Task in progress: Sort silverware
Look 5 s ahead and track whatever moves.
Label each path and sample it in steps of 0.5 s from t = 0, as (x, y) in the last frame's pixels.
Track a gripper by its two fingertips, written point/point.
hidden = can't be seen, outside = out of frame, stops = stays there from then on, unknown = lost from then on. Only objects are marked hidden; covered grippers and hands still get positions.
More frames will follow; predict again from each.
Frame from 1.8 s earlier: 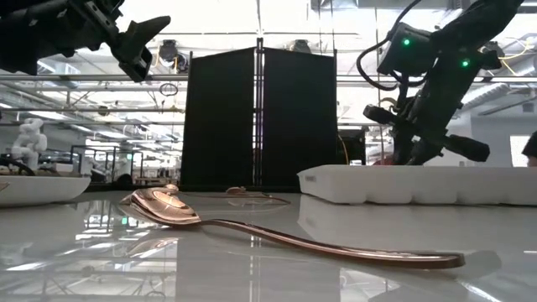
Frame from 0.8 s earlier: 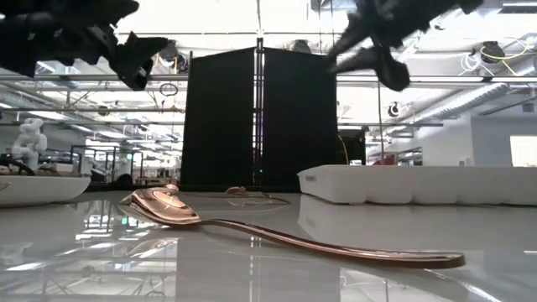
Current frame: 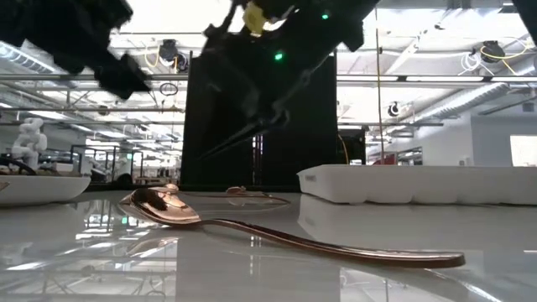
copper spoon: (198, 200) (198, 200) (198, 200) (206, 134) (215, 69) (222, 26) (226, 14) (225, 8) (216, 13) (212, 22) (212, 40)
robot's left gripper: (147, 91)/(120, 69) (152, 76)/(121, 58) (152, 79)/(120, 62) (158, 76)/(127, 64) outside outside outside outside outside outside outside
robot's right gripper: (199, 150)/(206, 151) (195, 175)/(201, 172) (199, 194)/(203, 189) (205, 228)/(208, 224) (199, 138)/(199, 138) outside outside outside outside outside (170, 8)/(174, 19)

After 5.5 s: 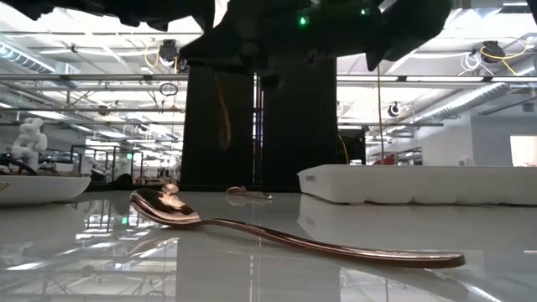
copper spoon: (213, 57) (207, 67) (207, 64) (225, 59) (275, 69) (333, 131) (371, 169) hidden hidden hidden hidden
robot's left gripper: (202, 5)/(202, 5) (204, 22)/(204, 22) (204, 23)/(203, 23) (206, 42)/(203, 37) (172, 62)/(172, 63) (164, 58)/(164, 56) (163, 59)/(163, 57) (163, 59)/(163, 57) (164, 59)/(162, 56) (171, 61)/(168, 58) (172, 61)/(169, 60)
robot's right gripper: (180, 50)/(185, 56) (188, 66)/(193, 71) (193, 70)/(193, 70) (194, 64)/(195, 64) (269, 79)/(269, 79) (330, 147)/(330, 147) (362, 184)/(362, 184) (356, 183)/(360, 185) (331, 152)/(337, 155) (263, 138)/(269, 142) (227, 159)/(235, 161)

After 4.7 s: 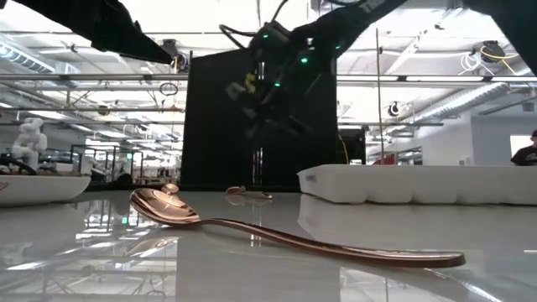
copper spoon: (247, 193) (247, 193) (247, 193) (249, 193) (249, 192) (242, 168) (234, 112) (227, 70) (224, 58) (221, 45) (217, 45)
robot's left gripper: (172, 61)/(169, 58) (172, 61)/(169, 59) (171, 62)/(168, 60) (171, 62)/(168, 60) (171, 62)/(168, 60) (172, 58)/(168, 58) (155, 34)/(146, 29) (162, 32)/(149, 35) (176, 19)/(164, 27) (181, 6)/(175, 12) (182, 23)/(181, 23)
robot's right gripper: (241, 149)/(247, 152) (227, 167)/(237, 169) (234, 172)/(244, 172) (240, 186)/(250, 185) (247, 209)/(256, 207) (246, 190)/(246, 190) (232, 112)/(232, 112) (219, 64)/(219, 64) (212, 41)/(212, 41) (210, 38)/(210, 38) (208, 31)/(211, 42)

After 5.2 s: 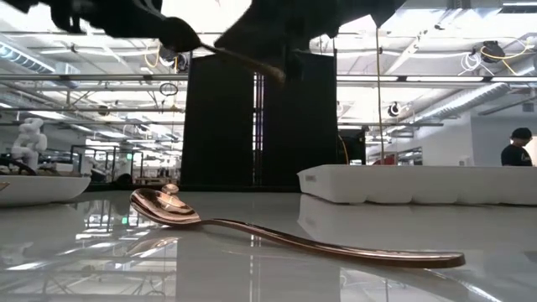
copper spoon: (216, 49) (220, 59) (224, 69) (229, 77) (244, 79) (324, 112) (357, 153) (362, 169) hidden hidden hidden
robot's left gripper: (182, 34)/(182, 34) (183, 48)/(183, 48) (189, 62)/(189, 62) (190, 58)/(190, 58) (196, 66)/(192, 67) (176, 58)/(175, 62) (168, 32)/(161, 29) (168, 31)/(161, 29) (168, 31)/(161, 28) (166, 28)/(156, 23) (167, 48)/(156, 46)
robot's right gripper: (213, 44)/(216, 55) (226, 78)/(231, 84) (214, 58)/(224, 72) (217, 91)/(227, 100) (226, 95)/(226, 95) (314, 121)/(314, 121) (350, 160)/(350, 160) (354, 180)/(355, 180) (353, 180)/(359, 183) (310, 106)/(314, 110) (196, 31)/(202, 41)

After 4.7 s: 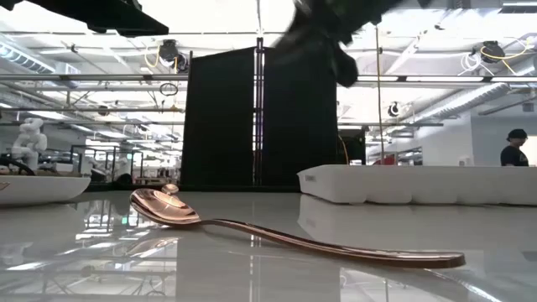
copper spoon: (277, 233) (277, 233) (277, 233) (277, 233) (277, 233) (268, 202) (271, 135) (328, 93) (346, 136) hidden hidden
robot's left gripper: (167, 30)/(157, 26) (167, 50)/(156, 48) (166, 49)/(155, 46) (166, 49)/(156, 46) (167, 48)/(156, 45) (166, 51)/(156, 46) (165, 54)/(154, 49) (159, 64)/(148, 61) stops
robot's right gripper: (268, 63)/(272, 68) (152, 12)/(160, 26) (167, 89)/(182, 104) (186, 99)/(220, 132) (229, 163)/(259, 179) (265, 285)/(280, 271) (241, 108)/(241, 108) (315, 94)/(315, 94) (361, 153)/(361, 153) (359, 175)/(359, 175) (355, 176)/(366, 177)

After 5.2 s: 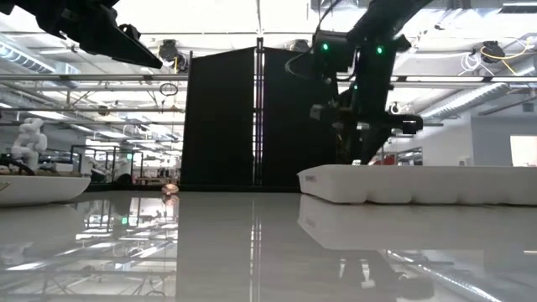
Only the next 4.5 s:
copper spoon: hidden hidden hidden hidden hidden (532, 200) (534, 210) (464, 129) (375, 139) (358, 159)
robot's left gripper: (161, 65)/(152, 61) (165, 57)/(156, 55) (176, 22)/(167, 19) (174, 28)/(165, 24) (174, 30)/(164, 25) (173, 34)/(163, 30) (171, 38)/(161, 33) (171, 38)/(161, 33) (171, 38)/(161, 33) (167, 47)/(157, 43)
robot's right gripper: (350, 169)/(362, 170) (419, 143)/(435, 142) outside outside outside outside outside (510, 151)/(511, 152) (379, 147)/(380, 147) (358, 160)/(359, 160)

